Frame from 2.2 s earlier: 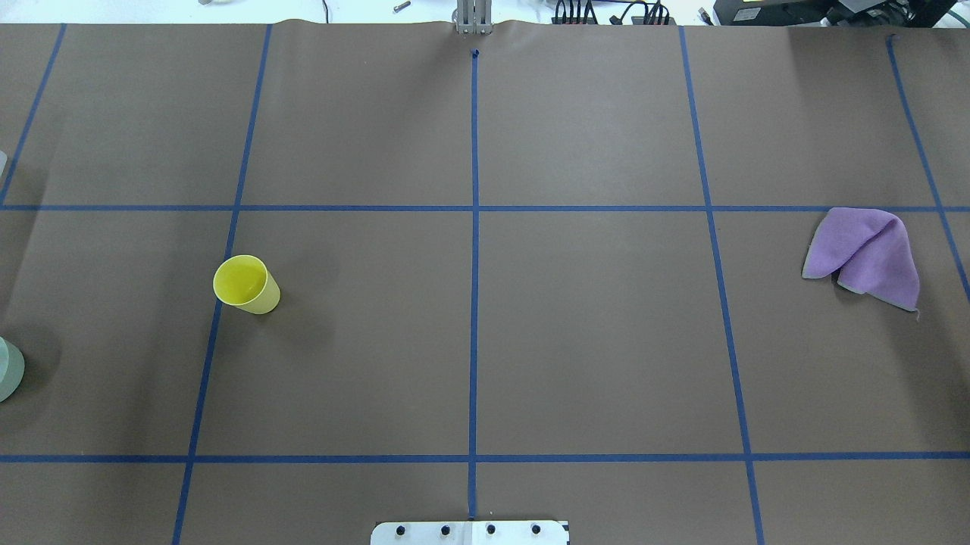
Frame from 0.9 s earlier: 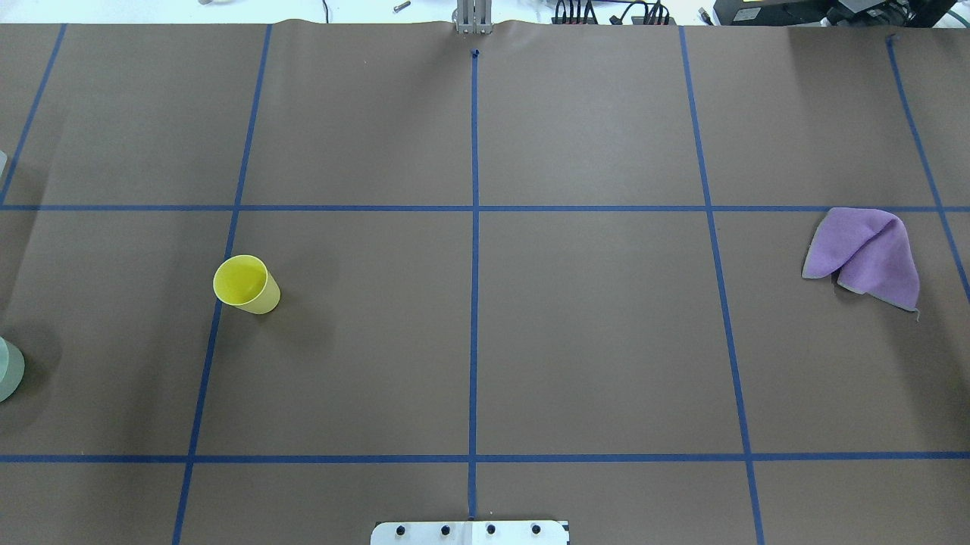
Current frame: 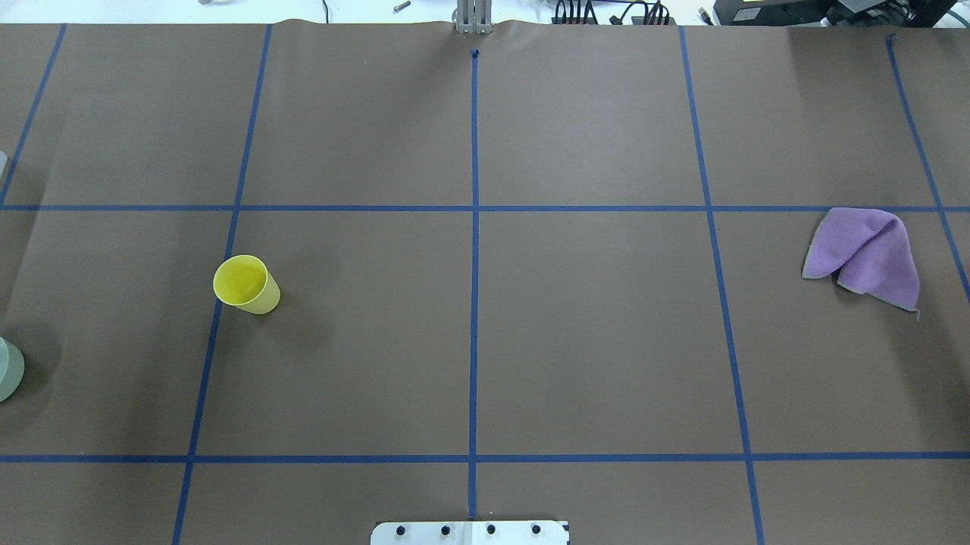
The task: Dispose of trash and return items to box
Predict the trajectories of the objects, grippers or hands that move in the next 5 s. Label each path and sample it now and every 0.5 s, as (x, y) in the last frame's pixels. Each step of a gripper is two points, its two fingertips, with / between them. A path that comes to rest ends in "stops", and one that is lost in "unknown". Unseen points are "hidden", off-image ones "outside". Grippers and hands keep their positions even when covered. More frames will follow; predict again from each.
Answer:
pale green bowl: (5, 369) (5, 369) (5, 369) (5, 369) (5, 369) (5, 369) (5, 366) (9, 356) (14, 340) (3, 303) hidden

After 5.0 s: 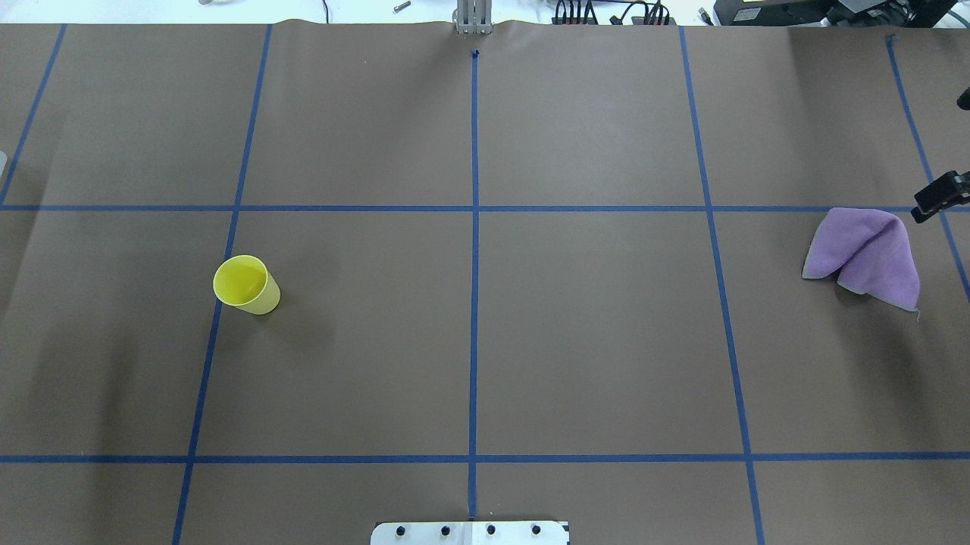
purple cloth: (865, 256) (865, 256) (858, 257) (854, 229) (892, 206) (935, 186) hidden hidden hidden hidden hidden
left gripper: outside outside outside outside outside outside outside outside outside (56, 126)/(23, 157) (158, 185)/(95, 212)
right gripper: (915, 218)/(968, 206) (859, 233)/(914, 221) (855, 236)/(870, 232) (872, 211)/(878, 208) outside outside outside outside outside outside outside

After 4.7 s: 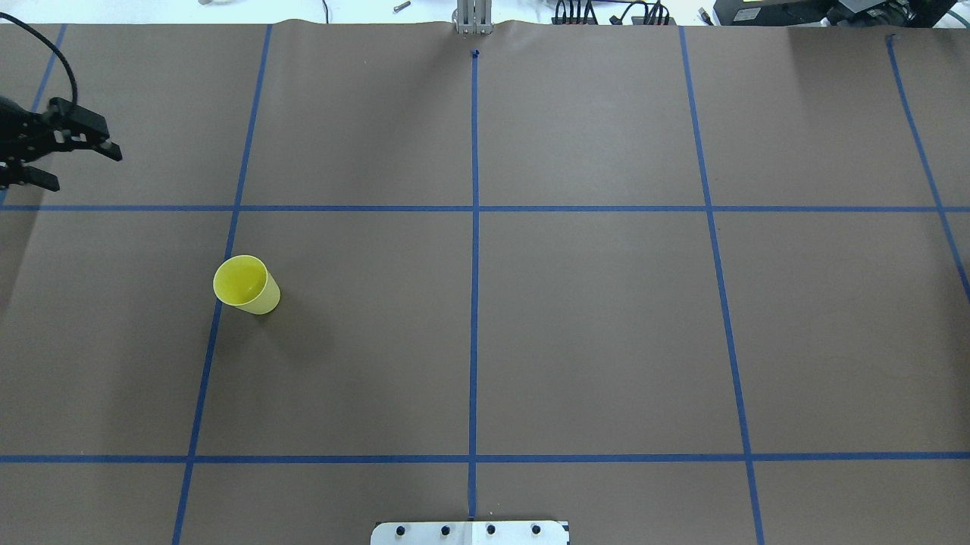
yellow cup: (247, 285) (247, 285) (247, 285) (247, 285) (247, 285) (169, 251) (89, 216) hidden hidden hidden hidden
left gripper: (120, 156)/(58, 186) (194, 212)/(130, 237) (226, 252)/(164, 273) (242, 282)/(193, 298) (231, 287)/(221, 295) (147, 253)/(140, 261) (61, 218)/(55, 226) outside outside outside outside

